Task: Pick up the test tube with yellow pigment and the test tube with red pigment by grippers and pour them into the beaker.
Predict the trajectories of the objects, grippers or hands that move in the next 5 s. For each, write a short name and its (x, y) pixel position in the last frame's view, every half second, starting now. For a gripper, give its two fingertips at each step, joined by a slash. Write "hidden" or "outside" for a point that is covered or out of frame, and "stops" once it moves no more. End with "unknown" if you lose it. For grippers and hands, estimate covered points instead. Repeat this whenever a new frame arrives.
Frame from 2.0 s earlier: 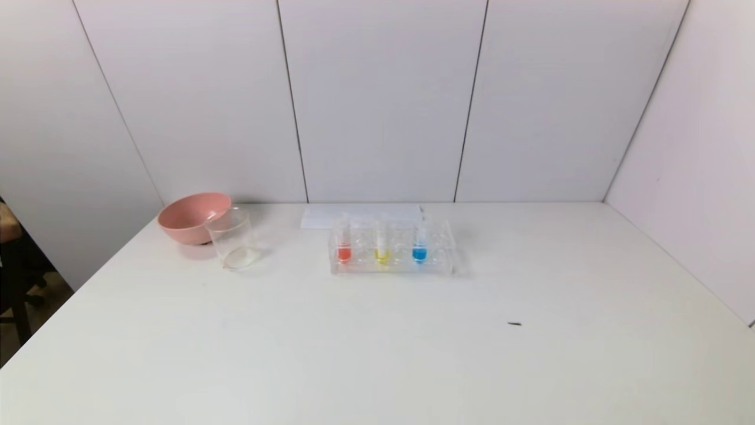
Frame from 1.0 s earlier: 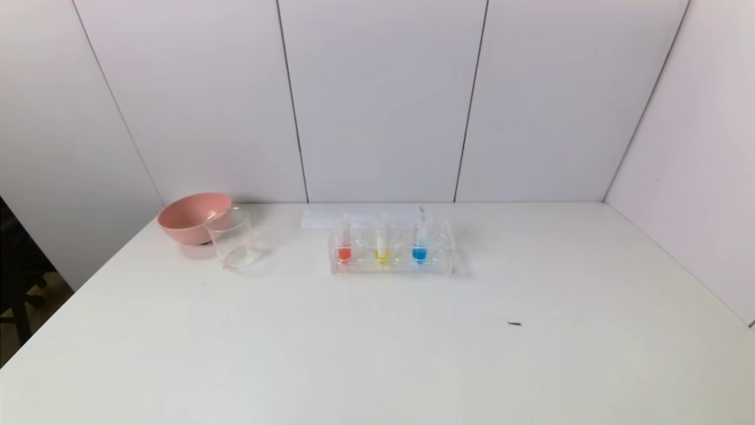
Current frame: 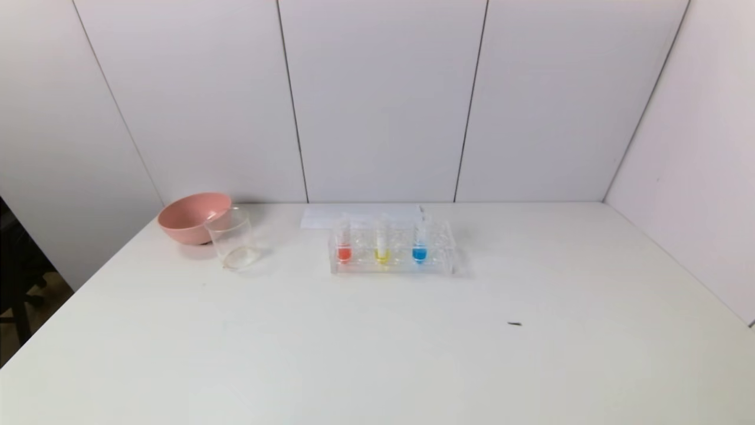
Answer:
robot's left gripper: outside outside outside outside outside outside outside/(30, 287) (47, 210)/(113, 226) (144, 211)/(199, 222) (202, 217)/(252, 228) (245, 222)/(295, 232)

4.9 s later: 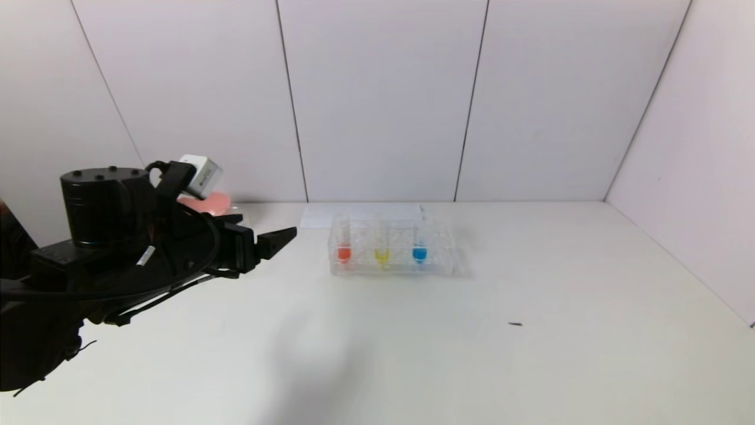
robot's left gripper: (240, 221)/(290, 231) (271, 227)/(319, 238) (288, 233)/(337, 242) (302, 230)/(351, 238) (309, 227)/(357, 234) (312, 226)/(360, 232) (317, 226)/(364, 231) (319, 227)/(364, 233) (336, 229)/(351, 231) (339, 229)/(350, 230) (339, 222)/(351, 223)

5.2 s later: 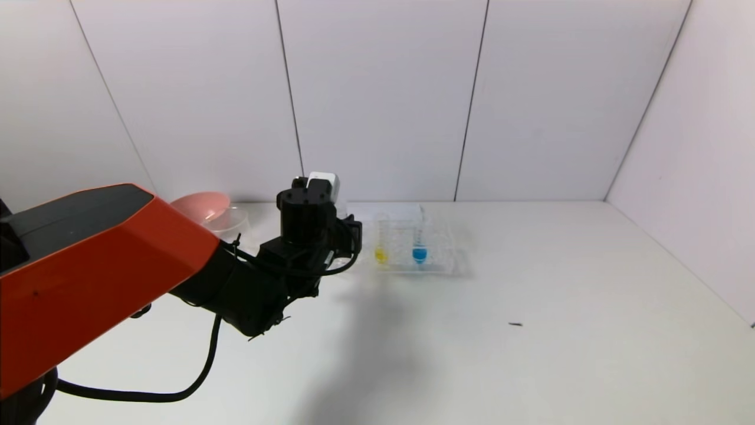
test tube with red pigment: (343, 229) (341, 216) (337, 203) (316, 186) (280, 174) (244, 168) (215, 167) (186, 167) (163, 173) (156, 177) (154, 184)
robot's left gripper: (338, 217)/(350, 219) (338, 204)/(350, 206) (334, 191)/(346, 192) (314, 176)/(327, 177) (276, 163)/(290, 164) (240, 158)/(254, 159) (210, 157)/(224, 157) (182, 158)/(196, 158) (160, 164)/(174, 164) (154, 167)/(168, 167) (149, 173)/(163, 174)

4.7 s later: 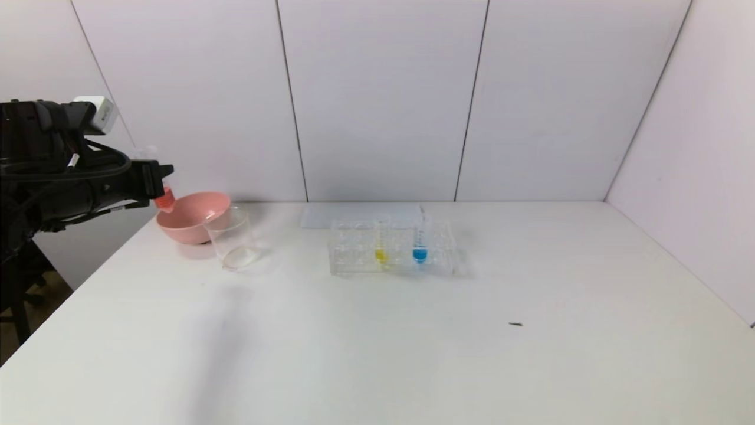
test tube with red pigment: (156, 179) (152, 187) (150, 192) (146, 203) (141, 215) (143, 219) (147, 223) (150, 223) (153, 221) (165, 221) (171, 217)
robot's left gripper: (153, 169)/(167, 169) (151, 177)/(164, 177) (151, 183)/(164, 185) (148, 197)/(160, 200) (145, 206)/(157, 211) (145, 207)/(156, 213) (152, 213)/(162, 219) (155, 215)/(163, 223) (160, 213)/(167, 221) (172, 213)/(179, 222) (179, 210)/(186, 219)

